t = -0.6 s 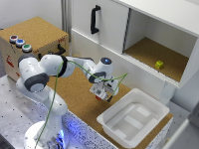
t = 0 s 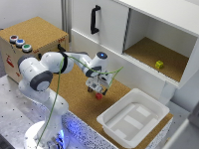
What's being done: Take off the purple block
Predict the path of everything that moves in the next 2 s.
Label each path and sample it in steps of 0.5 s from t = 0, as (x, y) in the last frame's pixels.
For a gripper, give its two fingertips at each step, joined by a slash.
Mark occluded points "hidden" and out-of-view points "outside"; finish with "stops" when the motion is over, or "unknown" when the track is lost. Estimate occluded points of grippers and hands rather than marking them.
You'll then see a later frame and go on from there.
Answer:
gripper: (98, 84)/(98, 84) (98, 80)/(98, 80) (104, 84)/(99, 81) (106, 85)/(97, 81) (106, 86)/(97, 81)

